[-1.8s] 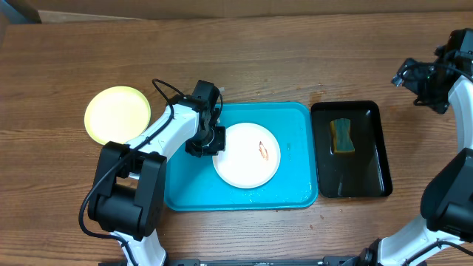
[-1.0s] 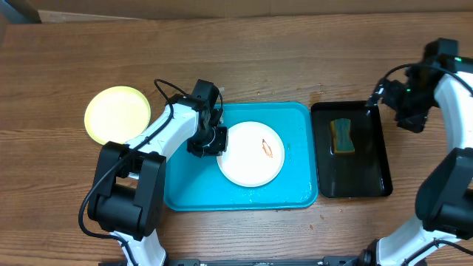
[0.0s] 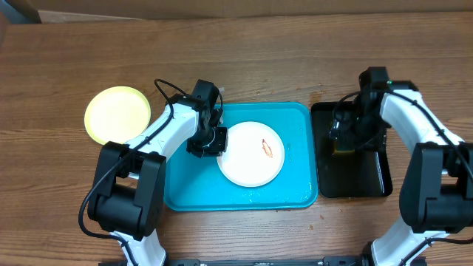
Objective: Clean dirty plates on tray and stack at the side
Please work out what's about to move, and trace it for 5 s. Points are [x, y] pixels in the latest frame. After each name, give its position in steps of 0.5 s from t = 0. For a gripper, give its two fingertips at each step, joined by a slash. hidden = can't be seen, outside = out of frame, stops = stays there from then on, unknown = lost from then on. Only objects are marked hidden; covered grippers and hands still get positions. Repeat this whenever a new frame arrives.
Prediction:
robot's right gripper: [333, 139]/[364, 149] [335, 146]/[351, 151] [331, 136]/[354, 143] [339, 136]/[349, 139] [341, 123]/[345, 124] [338, 125]/[357, 130] [338, 125]/[357, 130] [338, 126]/[357, 131] [338, 126]/[357, 131] [339, 131]/[358, 136] [338, 135]/[356, 140]

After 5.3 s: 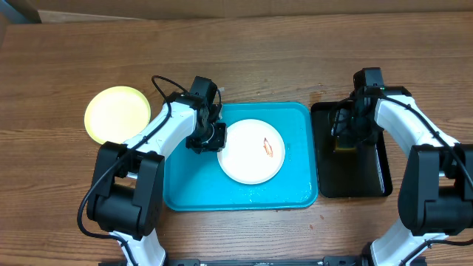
green and yellow sponge: [344, 135] [344, 135] [344, 137] [346, 144] [345, 146] [345, 146] [345, 146] [345, 146] [345, 146] [348, 137] [351, 140]
robot's right gripper: [336, 134]/[357, 140] [337, 134]/[355, 139] [341, 137]/[345, 138] [347, 151]/[347, 151] [345, 150]/[345, 150] [344, 149]/[344, 149] [344, 149]/[344, 149] [344, 149]/[344, 149] [344, 149]/[344, 149] [349, 138]/[349, 138] [354, 145]/[354, 145]

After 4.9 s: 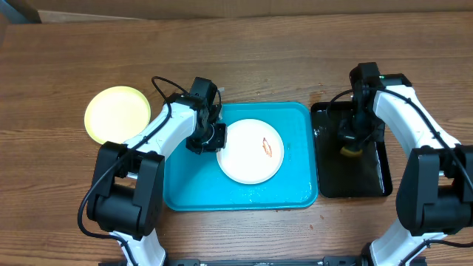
green and yellow sponge: [353, 140] [347, 139] [323, 118] [269, 140] hidden hidden hidden [268, 143] [260, 132] [273, 132] [273, 139]
robot's right gripper: [353, 143]/[353, 143] [348, 142]/[348, 142] [321, 121]/[321, 121] [274, 139]/[274, 139] [280, 141]/[280, 141] [277, 143]/[277, 143] [275, 148]/[275, 148] [271, 150]/[271, 150] [264, 135]/[264, 135] [276, 137]/[276, 137] [276, 143]/[276, 143]

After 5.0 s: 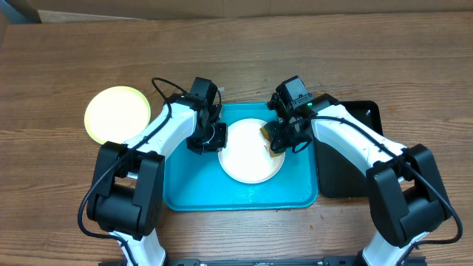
white plate: [251, 151] [251, 151] [251, 152] [251, 152] [252, 150] [252, 150] [252, 150] [251, 152] [250, 149] [255, 124] [277, 117]
green and yellow sponge: [273, 139] [270, 141] [266, 143] [279, 137] [302, 125] [330, 124] [337, 133] [340, 137] [340, 137] [340, 137] hidden
robot's left gripper: [220, 149]/[220, 149] [220, 149]/[220, 149] [220, 149]/[220, 149] [220, 149]/[220, 149] [220, 149]/[220, 149] [219, 149]/[221, 149] [212, 149]/[228, 148] [216, 150]/[224, 150] [218, 155]/[218, 155] [221, 124]/[221, 124] [242, 108]/[242, 108]
robot's right gripper: [276, 143]/[276, 143] [275, 142]/[275, 142] [268, 147]/[268, 147] [249, 158]/[249, 158] [279, 126]/[279, 126] [340, 133]/[340, 133] [334, 128]/[353, 132] [374, 98]/[406, 116] stops

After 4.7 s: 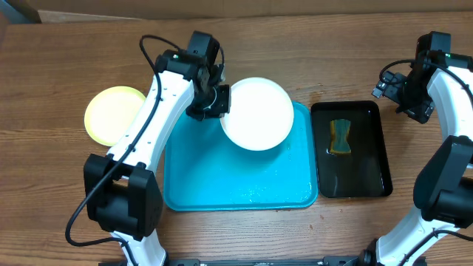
white plate: [257, 114] [290, 120] [324, 125] [335, 127] [341, 129] [328, 131] [272, 104] [208, 77] [136, 83] [112, 95] [102, 106]
robot's left gripper: [223, 114]/[223, 114] [262, 108]/[262, 108] [293, 113]/[294, 113] [324, 122]/[324, 122] [328, 120]/[328, 120] [299, 115]/[299, 115] [234, 95]/[234, 95] [176, 85]/[176, 85] [104, 100]/[104, 100] [72, 121]/[72, 121] [77, 126]/[77, 126]

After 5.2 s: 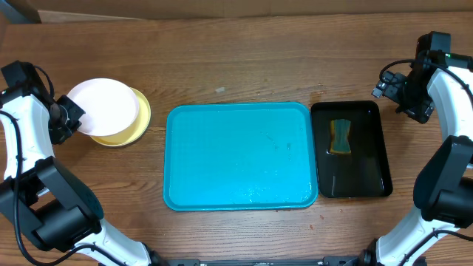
white plate: [103, 107] [112, 113] [117, 115] stops
robot's left gripper: [78, 128]/[78, 127] [87, 133]/[87, 132] [96, 131]/[116, 108] [137, 112]/[157, 95] [124, 119]/[153, 107] stops
robot's right gripper: [377, 97]/[408, 116] [377, 97]/[408, 116] [377, 97]/[408, 116] [377, 97]/[408, 116] [377, 97]/[409, 116] [378, 96]/[409, 115] [397, 65]/[442, 84] [425, 121]/outside [376, 140]/[420, 135] [351, 145]/[389, 140] [342, 151]/[378, 148]

